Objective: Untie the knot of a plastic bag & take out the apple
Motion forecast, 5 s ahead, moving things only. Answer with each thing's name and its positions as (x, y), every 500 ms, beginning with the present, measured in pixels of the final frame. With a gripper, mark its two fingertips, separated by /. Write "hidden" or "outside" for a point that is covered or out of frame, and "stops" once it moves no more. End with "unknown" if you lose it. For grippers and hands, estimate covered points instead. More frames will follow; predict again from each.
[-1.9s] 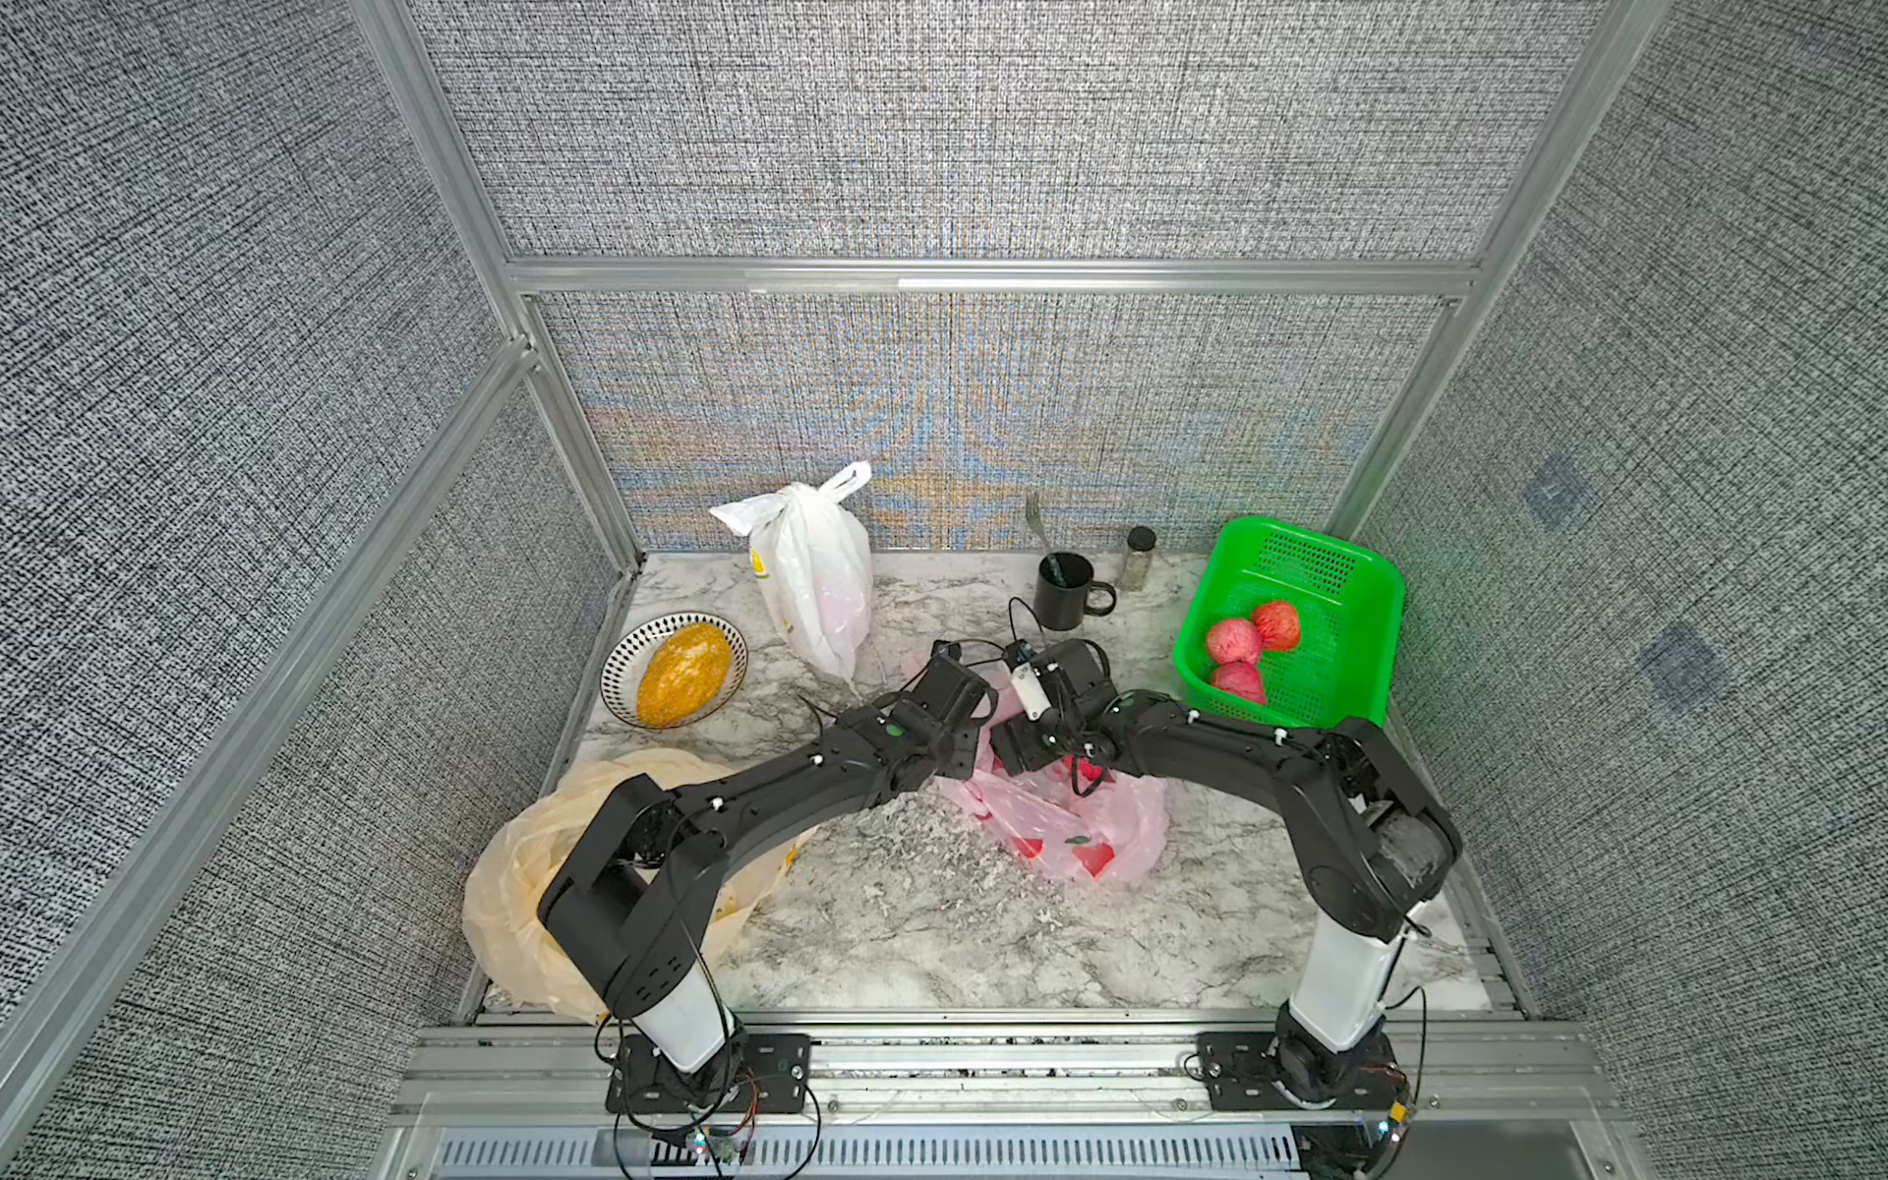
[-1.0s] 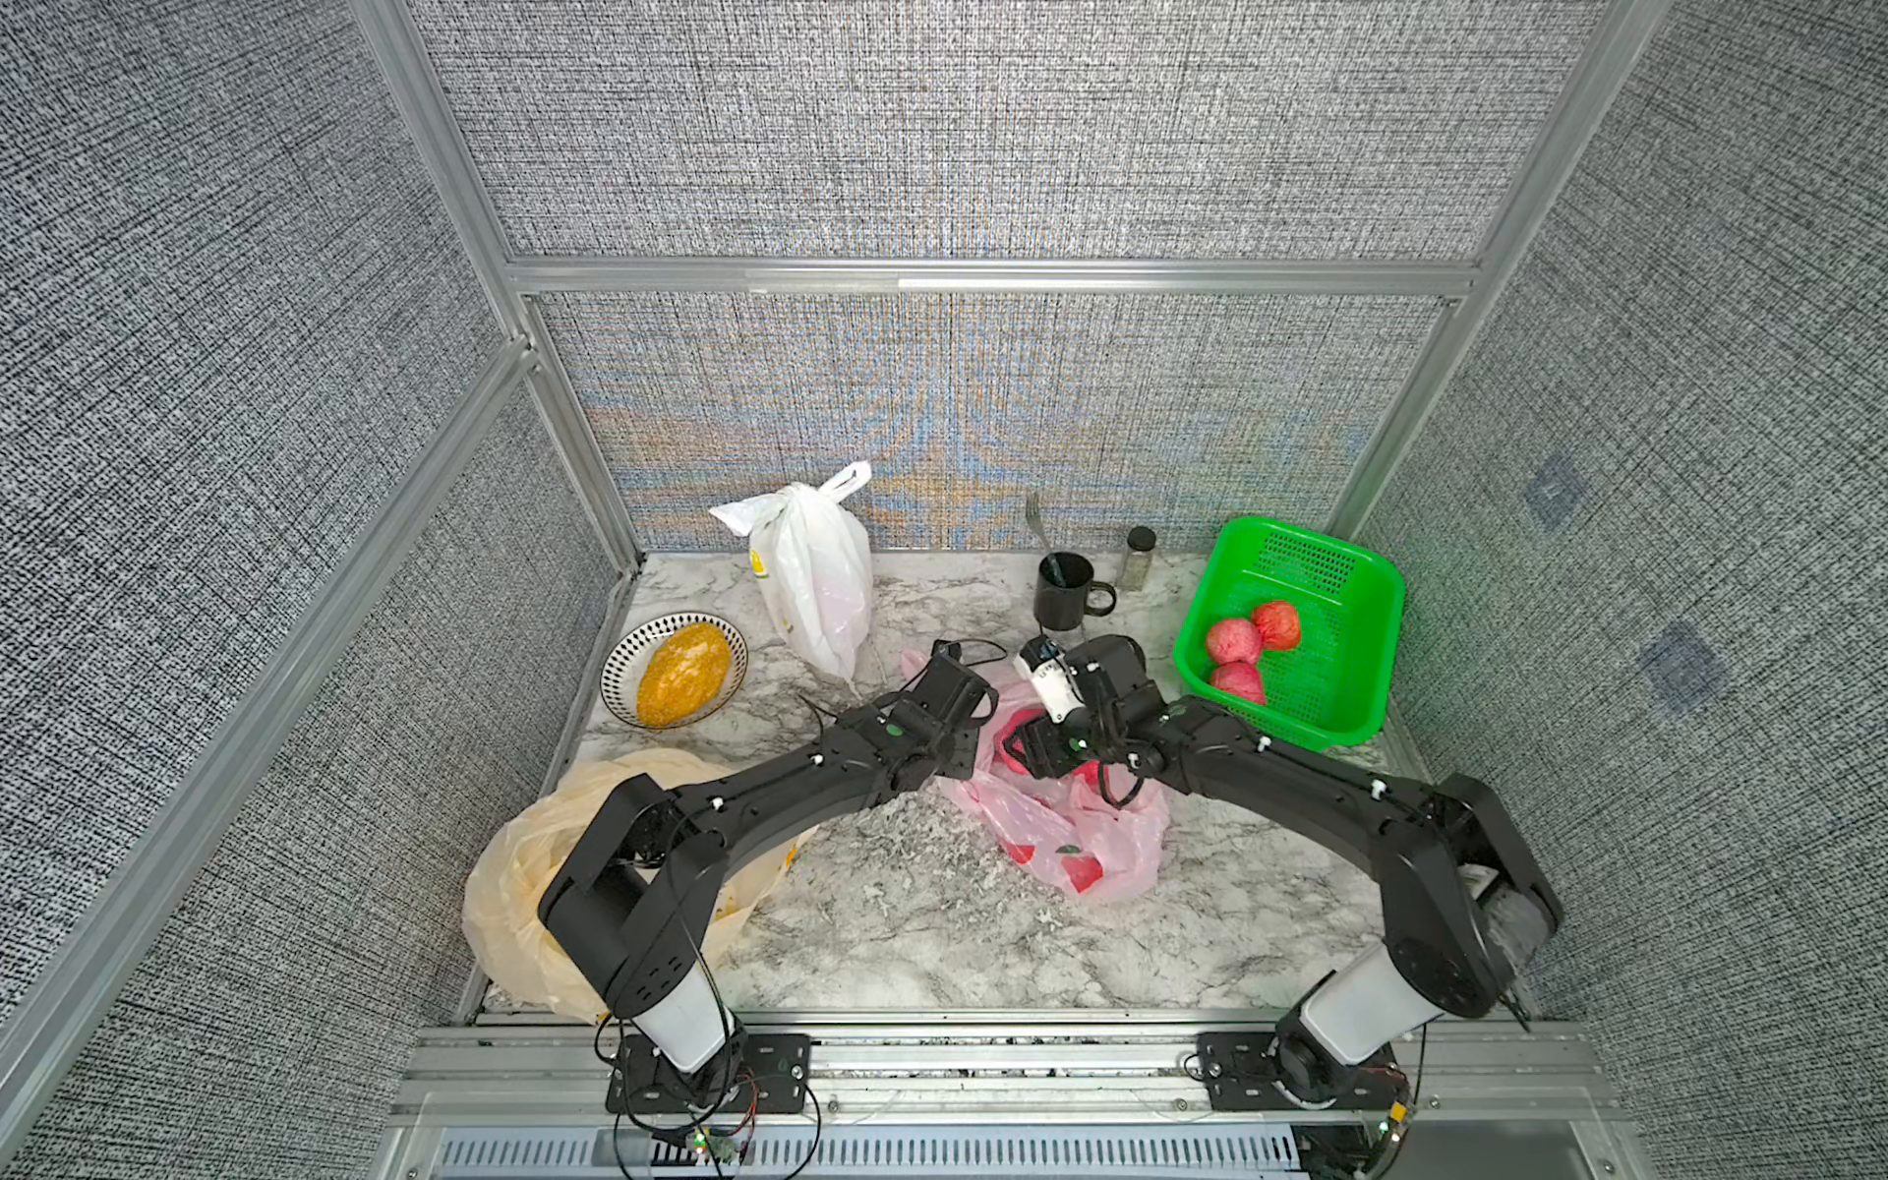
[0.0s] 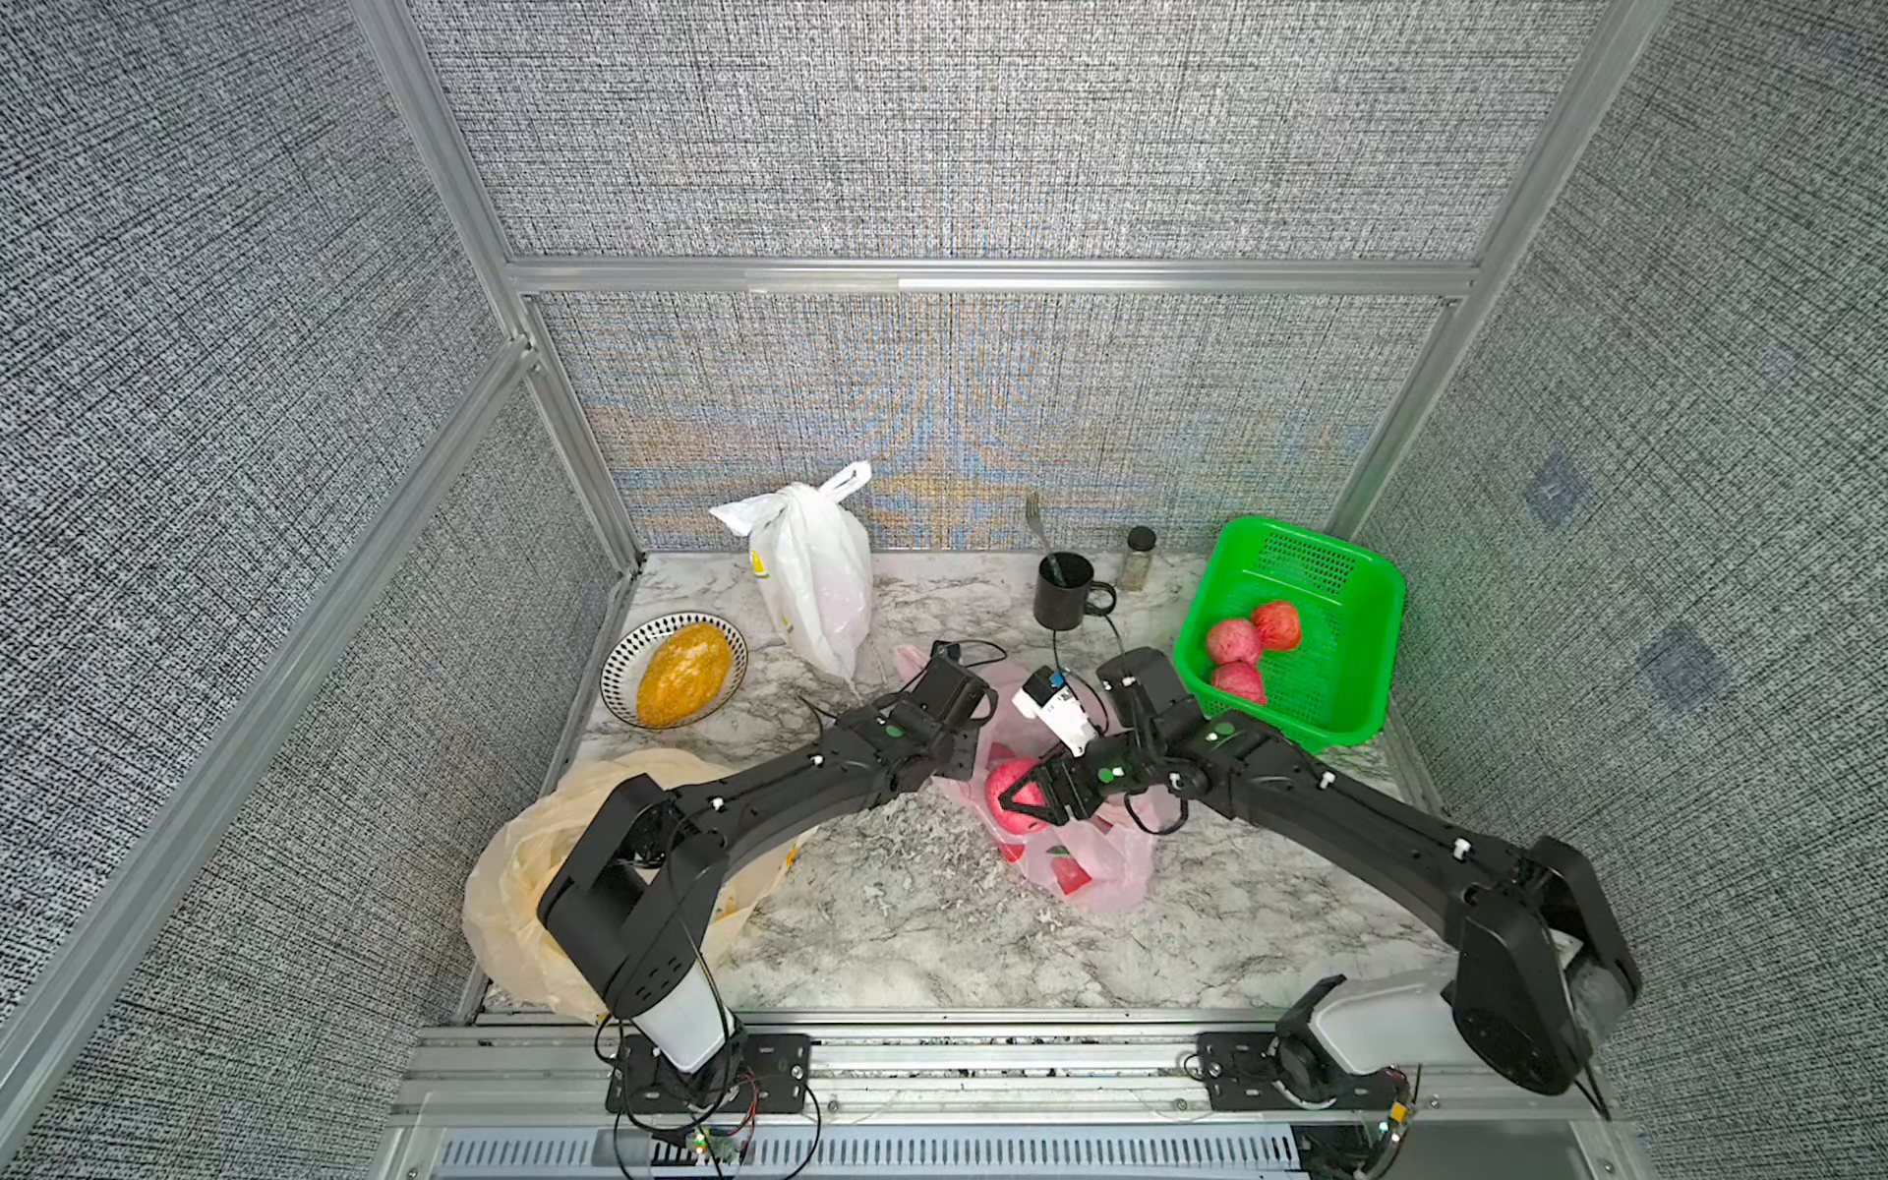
pink plastic bag: (1056, 794) (1059, 788) (1059, 788) (1059, 788) (1059, 788) (1059, 788) (1057, 788) (1061, 783) (1068, 763) (1057, 752) (1058, 771)
red apple: (1021, 794) (1130, 649) (1238, 653) (1283, 658) (1308, 677) (1320, 684) stops
red apple: (1097, 764) (1097, 764) (1097, 764) (1097, 764) (1097, 764) (1097, 764) hidden hidden hidden (1065, 735) (1046, 736)
robot's right gripper: (1003, 799)/(1029, 775) (1111, 647)/(1151, 638) (1247, 616)/(1294, 628) (1258, 640)/(1315, 661) (1255, 610)/(1317, 630) (1127, 655)/(1152, 650) (1034, 759)/(1051, 752) (1065, 763)/(1119, 746) (1080, 744)/(1142, 731) (1063, 739)/(1110, 727) (1028, 803)/(1069, 779)

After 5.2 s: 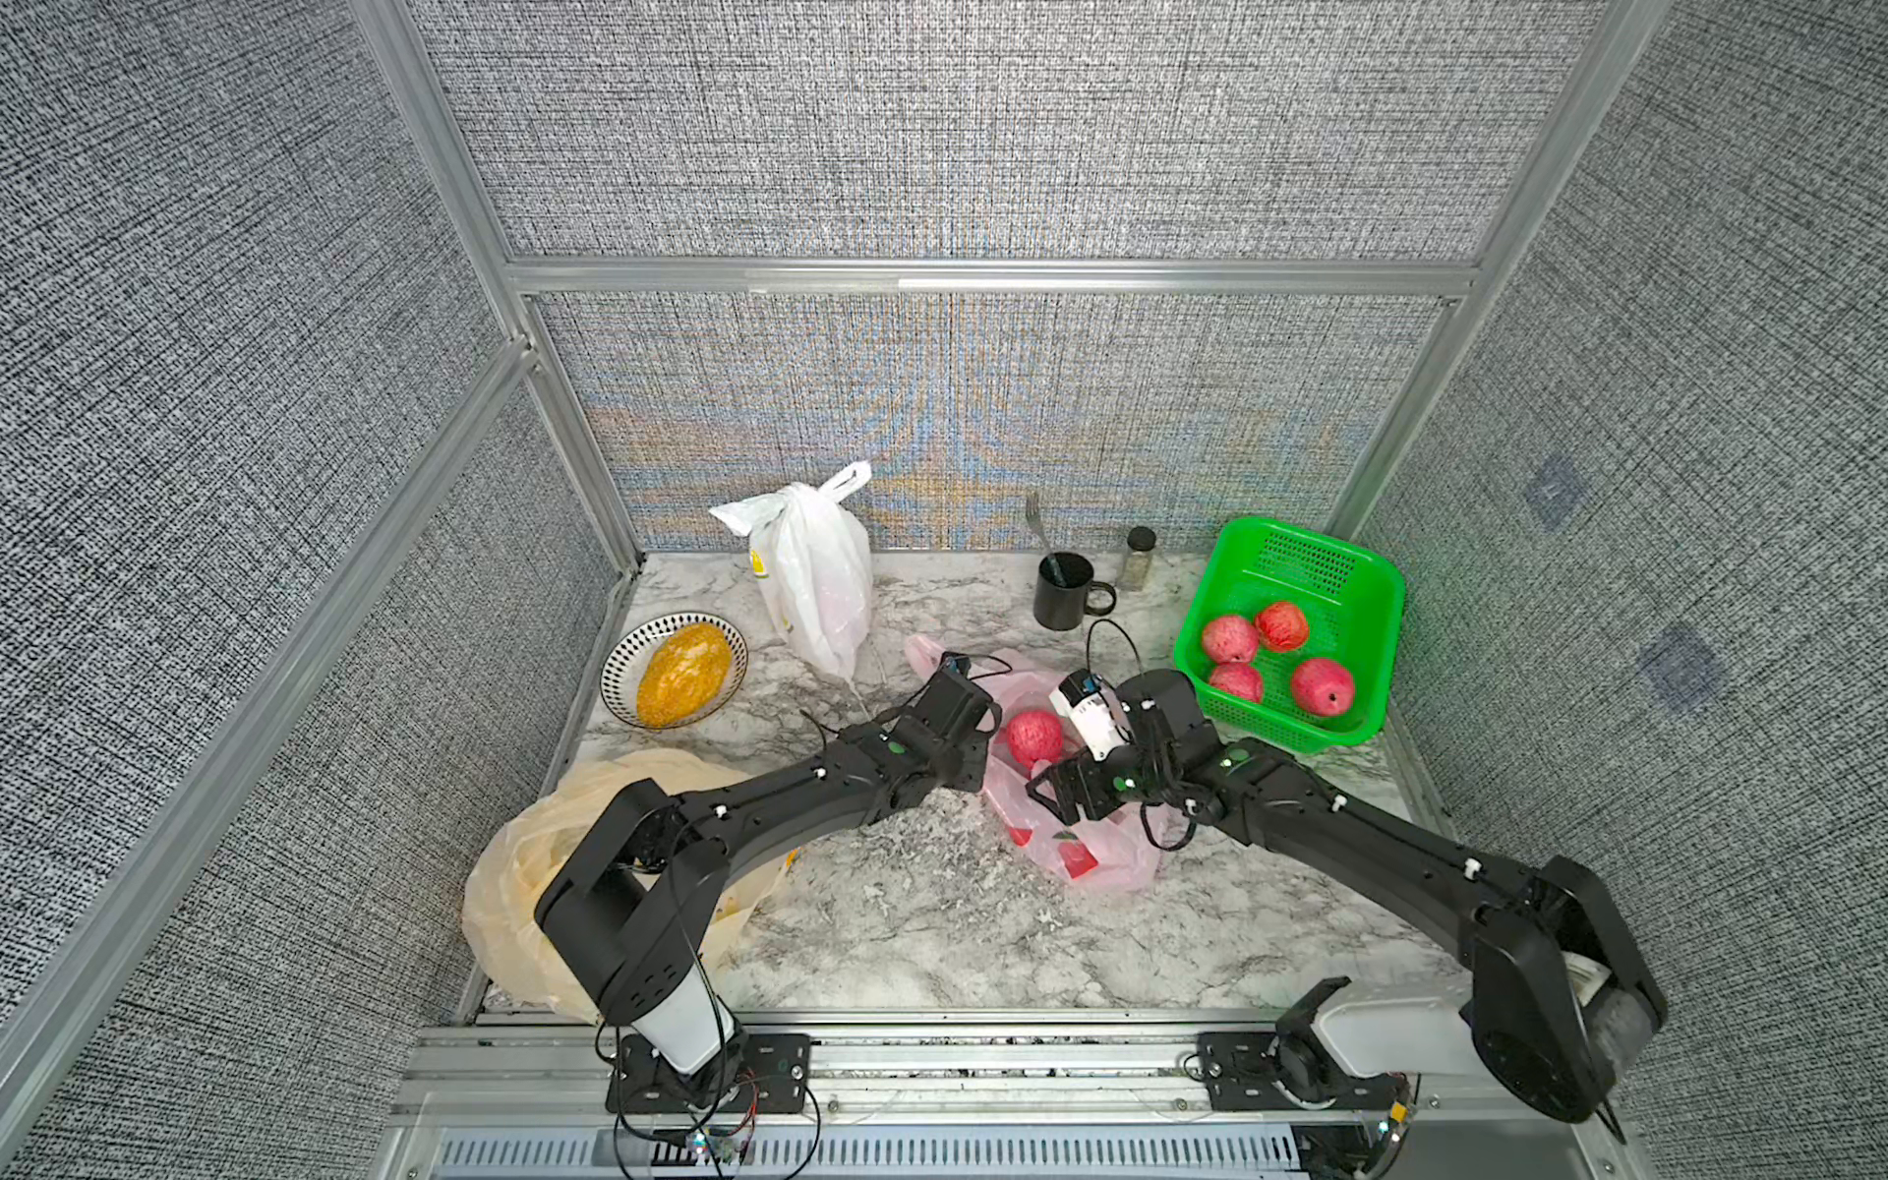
red apple: (1033, 737) (1033, 735) (1030, 735) (1032, 732) (1036, 726) (1040, 721) (1037, 721) (1029, 722) (1009, 732) (993, 764) (992, 811)
robot's left gripper: (946, 744)/(975, 750) (944, 746)/(975, 752) (945, 744)/(975, 750) (945, 745)/(975, 752) (944, 746)/(974, 753) (943, 748)/(973, 754) (938, 747)/(969, 753) (930, 734)/(962, 740) (919, 732)/(952, 738) (927, 736)/(959, 742) (940, 726)/(942, 726)
robot's right gripper: (1028, 788)/(1075, 762) (1021, 751)/(1076, 731) (1016, 732)/(1079, 715) (1020, 734)/(1071, 722) (1023, 724)/(1067, 713) (1025, 726)/(1068, 711) (1020, 723)/(1057, 707) (1018, 743)/(1044, 723) (998, 738)/(1008, 731) (1004, 754)/(1003, 741) (1008, 812)/(1004, 807)

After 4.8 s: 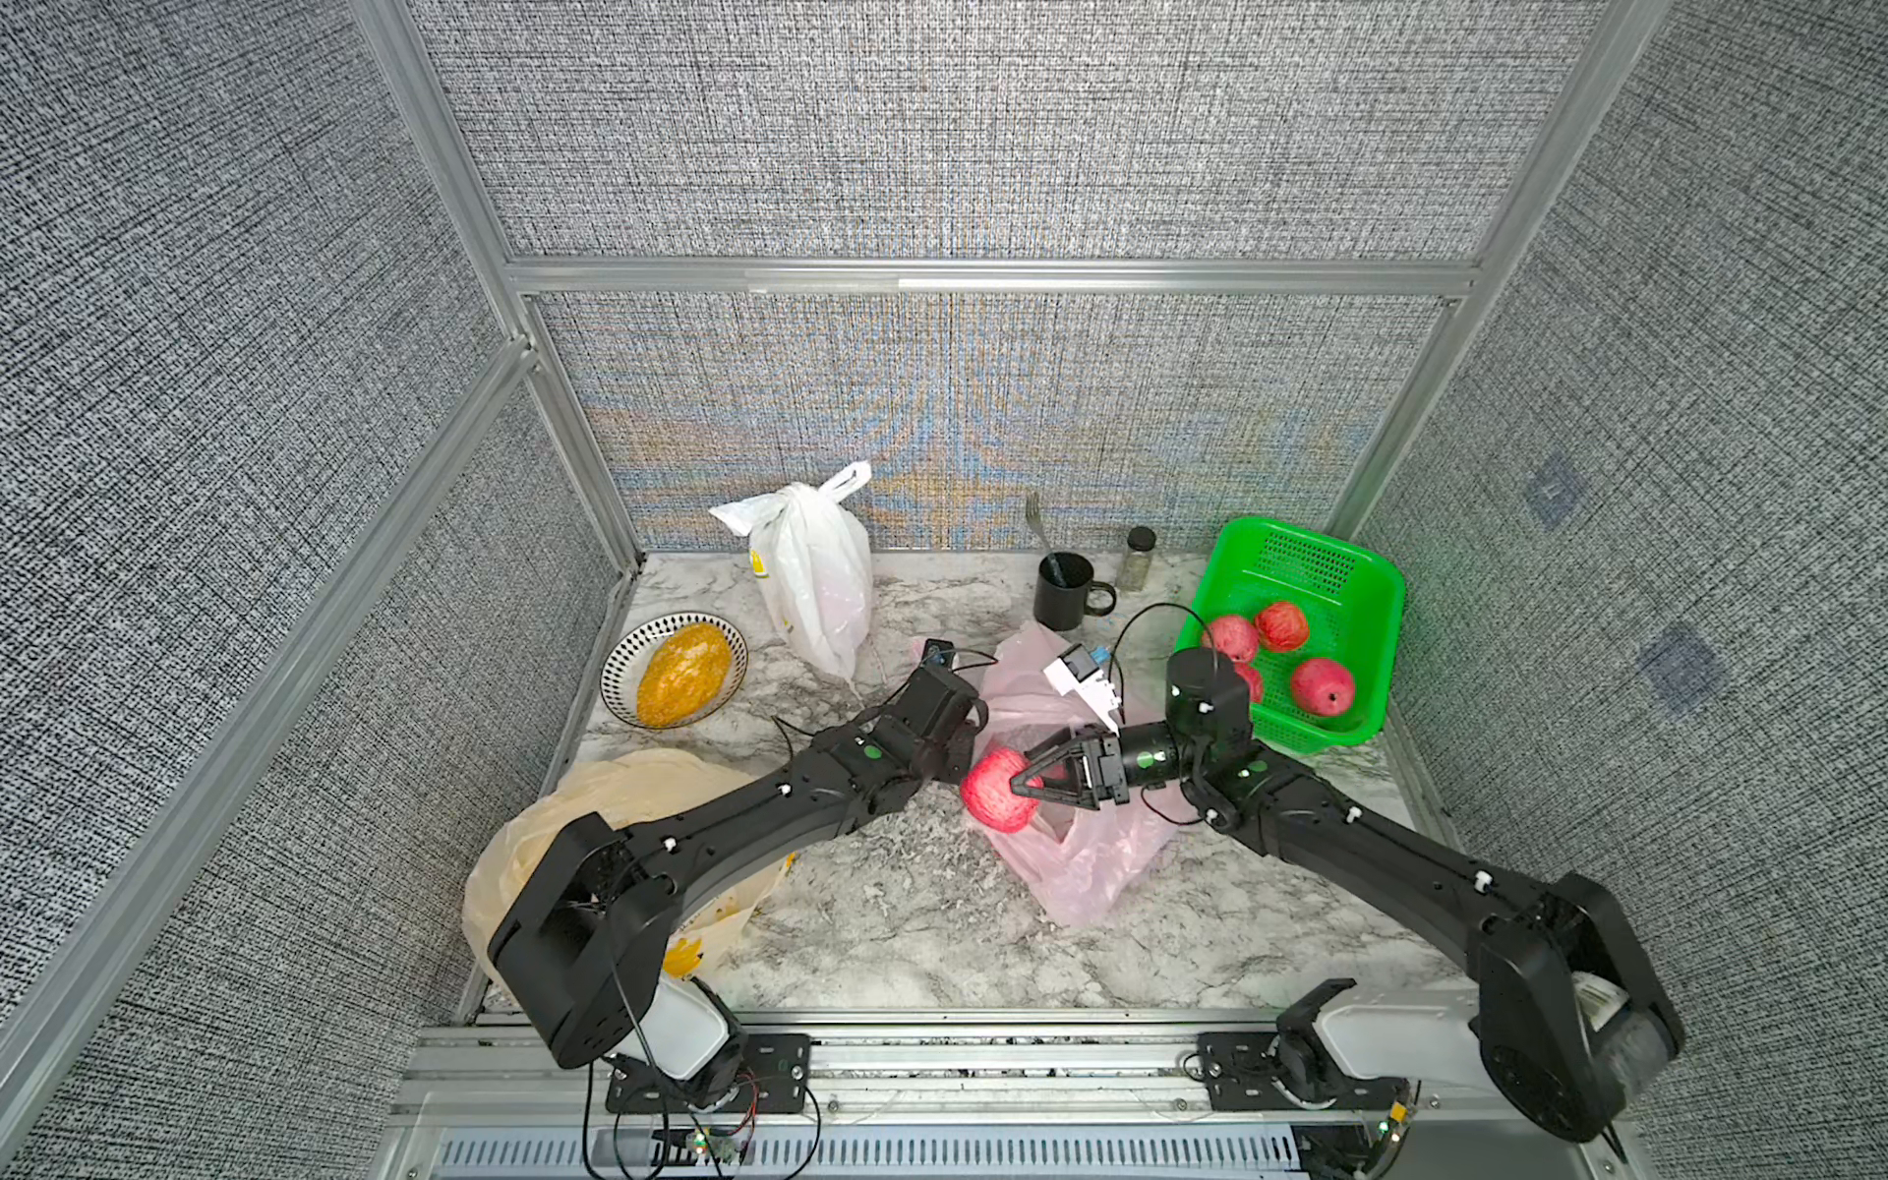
pink plastic bag: (1071, 779) (1063, 815) (1055, 844) (1046, 844) (1038, 844) (1038, 844) (1038, 844) (1038, 844) (1002, 845) (845, 850) (749, 841)
red apple: (1000, 791) (980, 841) (988, 861) (1108, 758) (1227, 655) (1256, 666) stops
robot's left gripper: (945, 731)/(946, 732) (945, 720)/(947, 721) (955, 718)/(957, 718) (932, 732)/(934, 732) (915, 741)/(918, 742) (909, 740)/(934, 743) (891, 720)/(942, 727) (1059, 712)/(1096, 729) (1094, 809)/(1124, 818) (840, 798)/(876, 789) (691, 787)/(733, 761)
robot's right gripper: (1010, 784)/(1005, 773) (987, 863)/(978, 856) (985, 850)/(959, 821) (1120, 642)/(1136, 635) (1209, 646)/(1250, 665) (1230, 655)/(1283, 684) (1218, 629)/(1282, 653) (1237, 616)/(1305, 636) (1276, 597)/(1349, 620) (1263, 611)/(1332, 633) (1243, 629)/(1307, 648)

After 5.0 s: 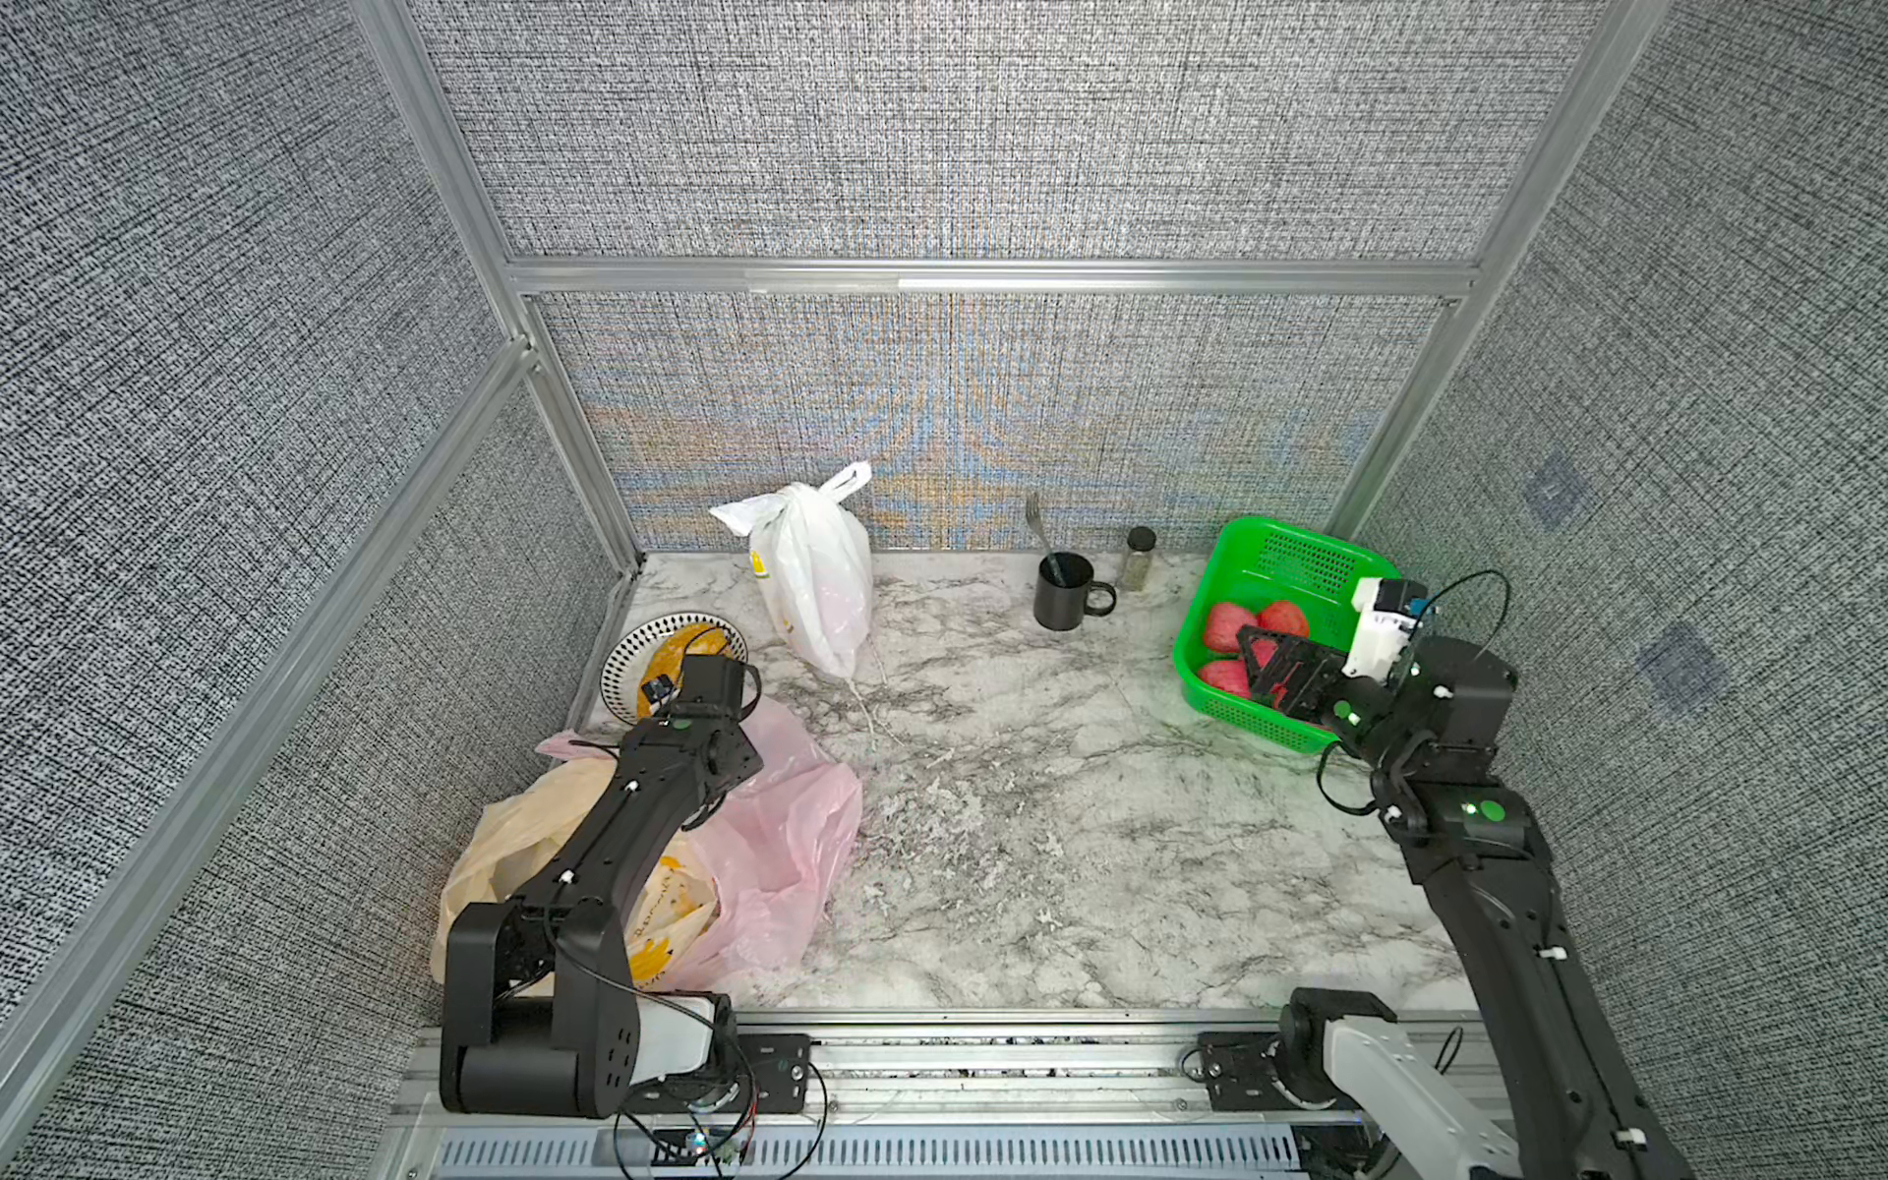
white plastic bag: (811, 569) (811, 569) (817, 572) (831, 571) (885, 566) (1001, 726) (1019, 765) (1021, 773) (1025, 778) (1033, 776) (1027, 794)
robot's left gripper: (691, 787)/(733, 761) (707, 704)/(766, 674) (744, 566)/(817, 552) (791, 519)/(801, 518) (895, 521)/(897, 522) (1008, 698)/(1009, 699) (1026, 766)/(1027, 767) (1043, 767)/(1044, 768) (1048, 764)/(1066, 778) (971, 684)/(1027, 719) (993, 682)/(1035, 730)
robot's right gripper: (1243, 629)/(1307, 648) (1201, 632)/(1261, 645) (1142, 628)/(1200, 635) (1130, 620)/(1188, 627) (1101, 634)/(1157, 633) (1056, 642)/(1099, 630) (1032, 699)/(1070, 686) (1053, 732)/(1092, 722) (1053, 739)/(1055, 738) (1071, 769)/(1073, 768) (1059, 785)/(1060, 783)

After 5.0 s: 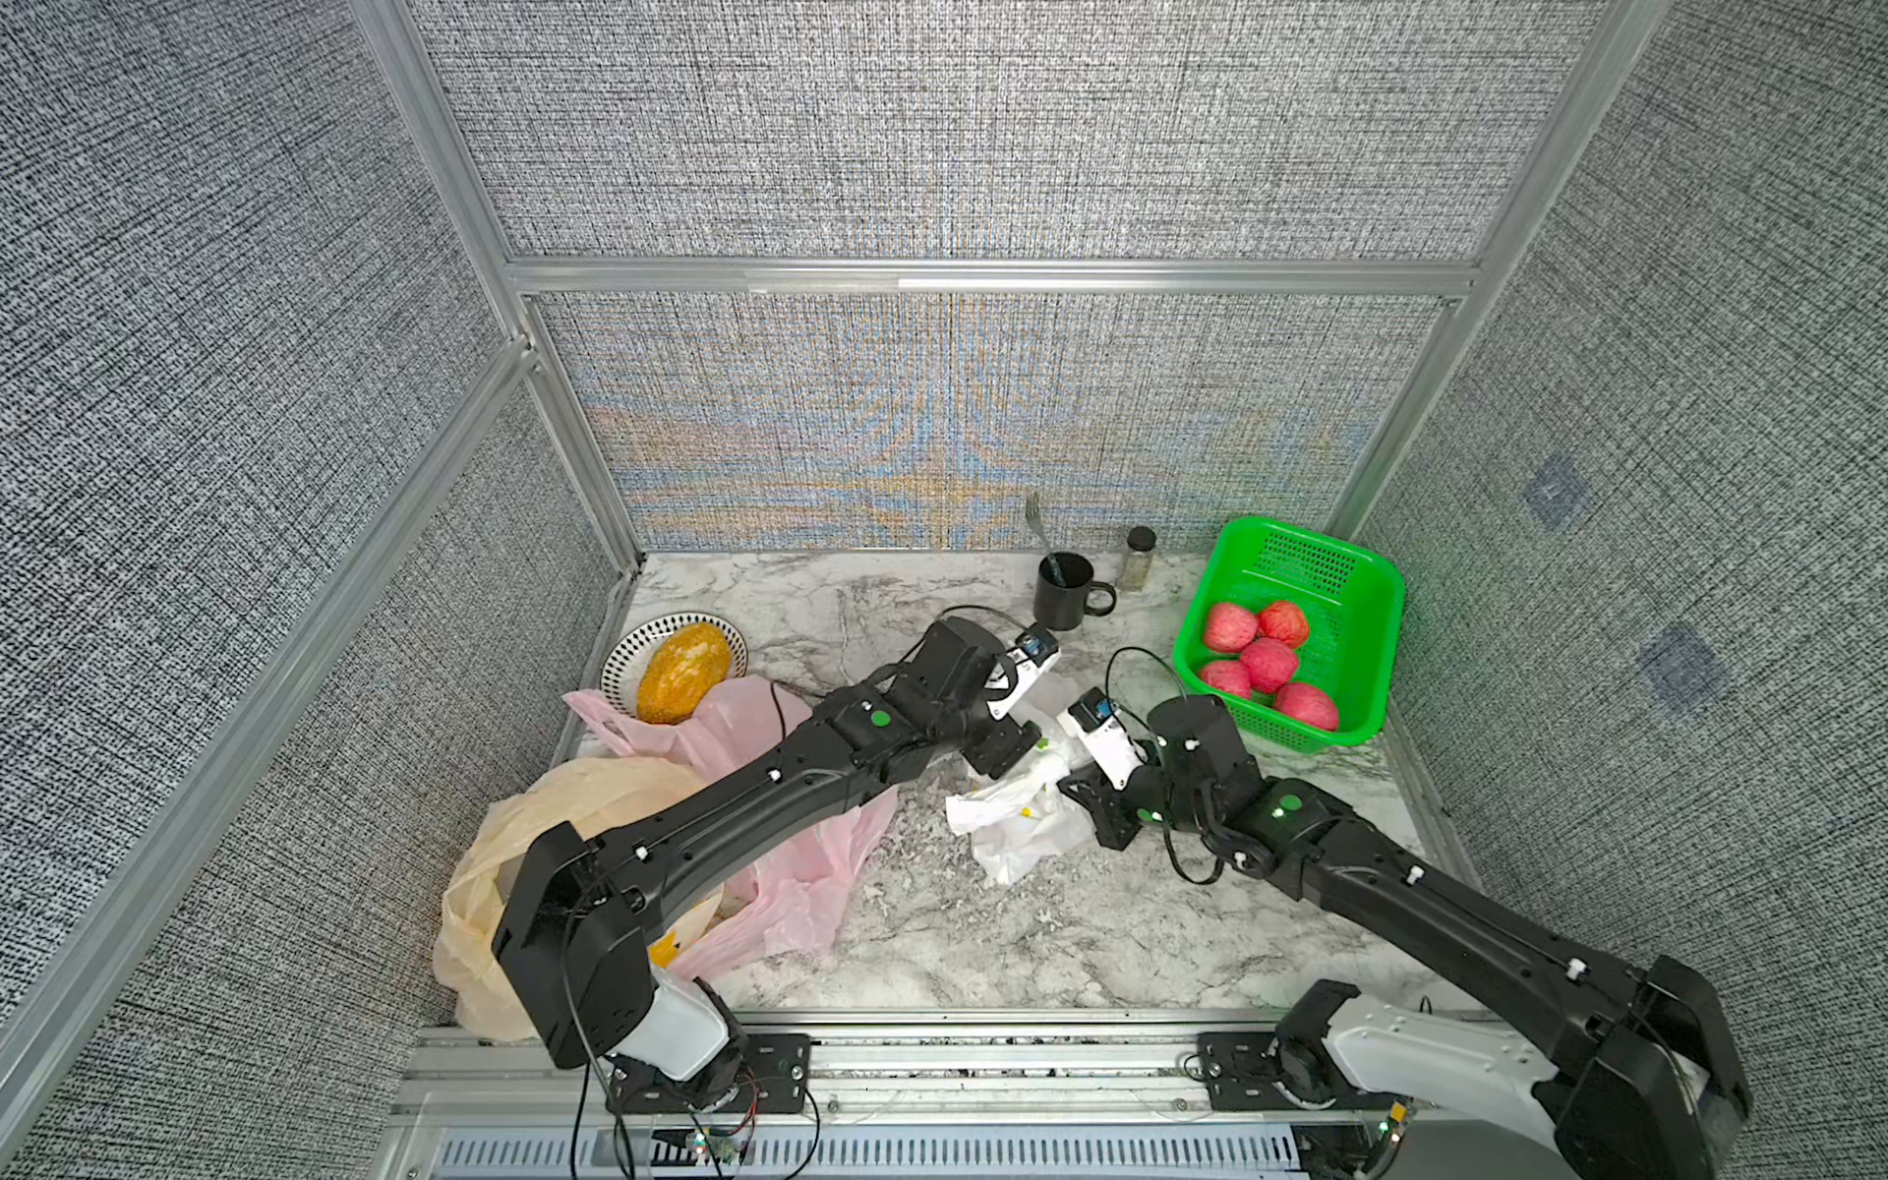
white plastic bag: (1027, 794) (1024, 795) (1022, 796) (1015, 788) (1004, 766) (1004, 752) stops
robot's left gripper: (993, 682)/(1035, 730) (990, 694)/(1026, 749) (1013, 709)/(1037, 750) (1008, 710)/(1009, 712) (929, 700)/(930, 700) (938, 684)/(939, 684) (939, 682)/(940, 682) (935, 681)/(936, 681) (921, 678)/(947, 678) (947, 660)/(991, 692) (898, 629)/(956, 673)
robot's right gripper: (1059, 785)/(1060, 783) (1056, 780)/(1057, 778) (1054, 785)/(1055, 783) (1057, 775)/(1059, 773) (1099, 768)/(1101, 767) (1060, 715)/(1096, 693) (1047, 719)/(1070, 703) (1072, 748)/(1074, 746) (1103, 762)/(1105, 760) (1074, 723)/(1076, 721) (1081, 710)/(1084, 708)

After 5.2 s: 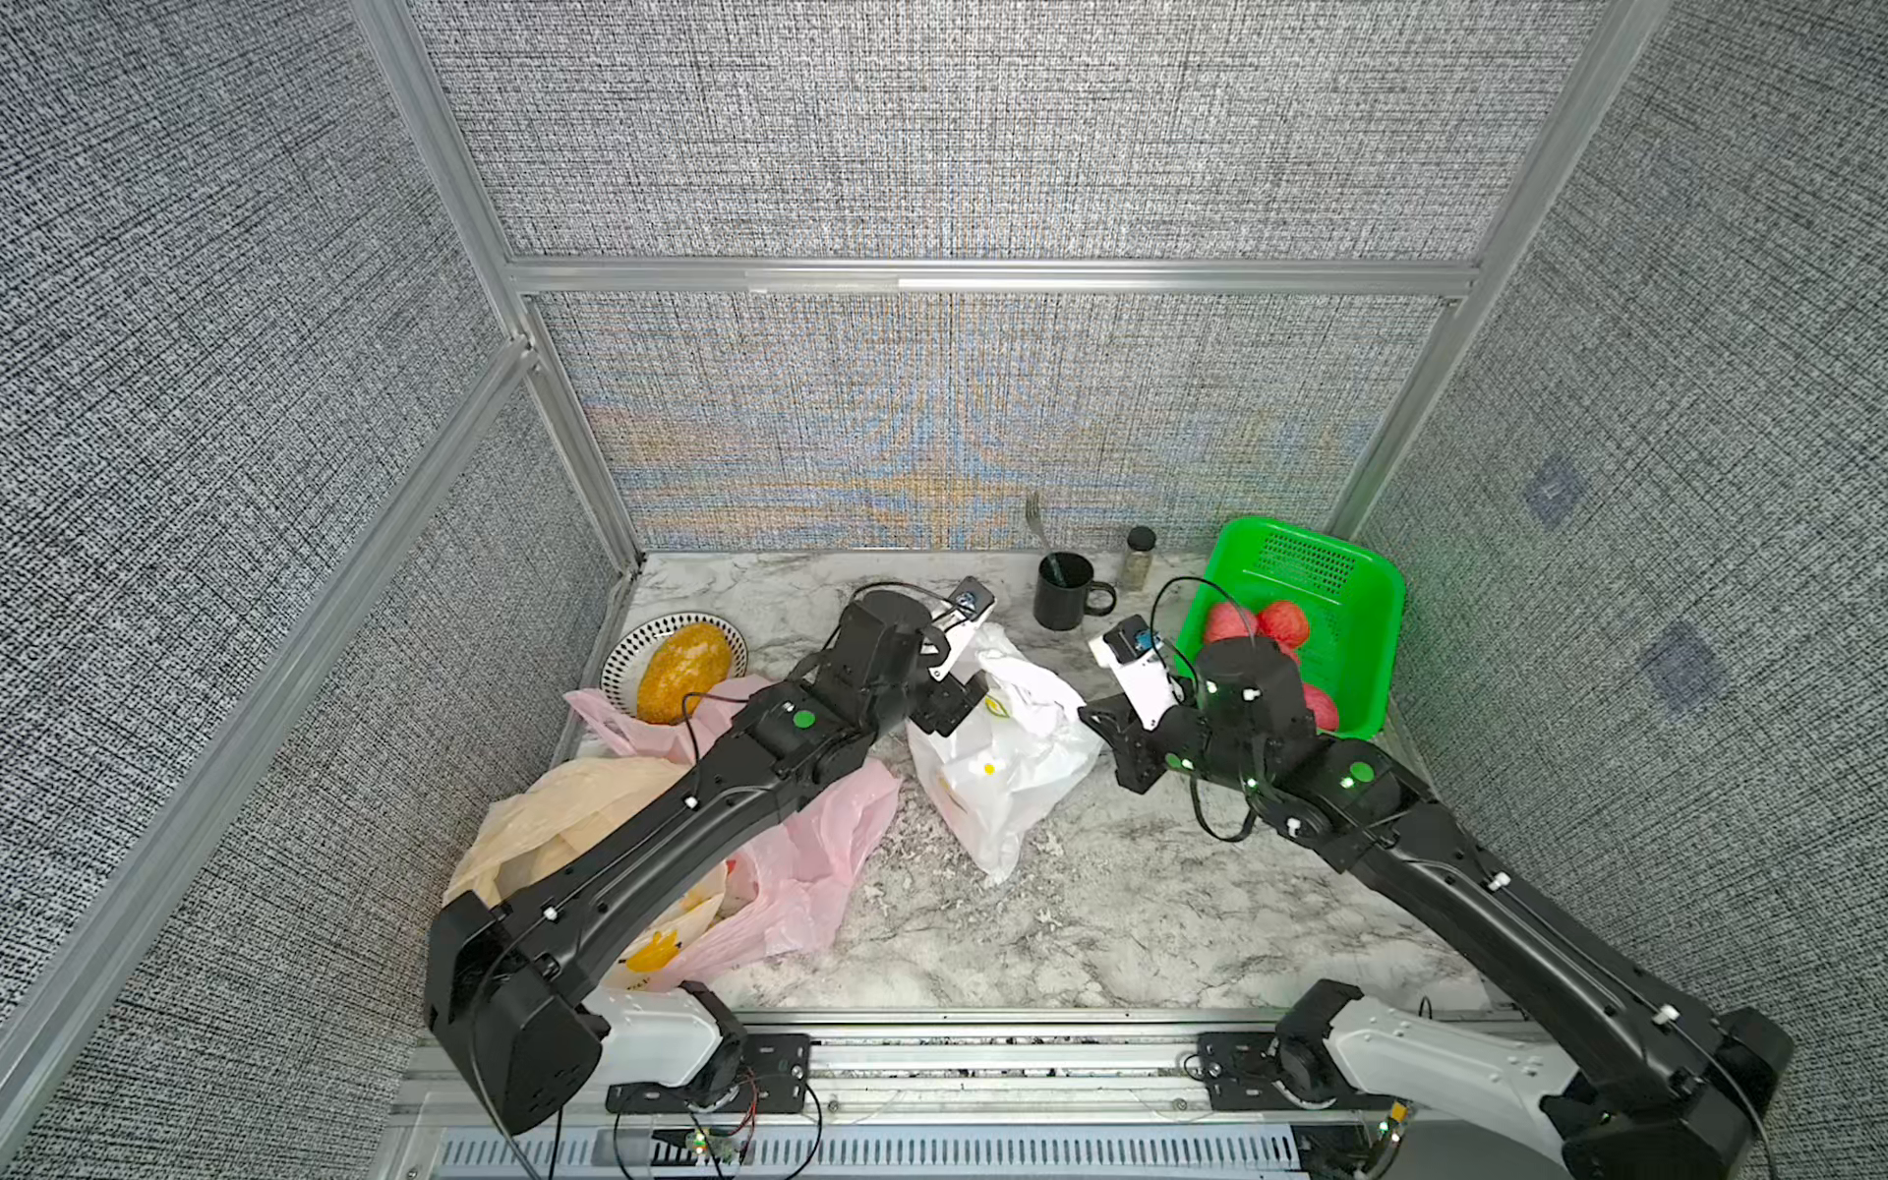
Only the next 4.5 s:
robot's left gripper: (924, 622)/(978, 671) (965, 616)/(997, 672) (1025, 634)/(1030, 644) (967, 557)/(968, 558) (968, 594)/(969, 593) (972, 609)/(973, 609) (973, 613)/(975, 613) (975, 622)/(981, 621) (937, 640)/(981, 637) (903, 670)/(972, 675)
robot's right gripper: (1080, 712)/(1082, 710) (1087, 714)/(1089, 712) (1082, 728)/(1084, 726) (1062, 805)/(1064, 803) (1043, 865)/(1045, 863) (1033, 810)/(1083, 767) (1035, 732)/(1090, 697) (998, 721)/(1038, 694) (1011, 715)/(1014, 714) (1018, 712)/(1020, 711)

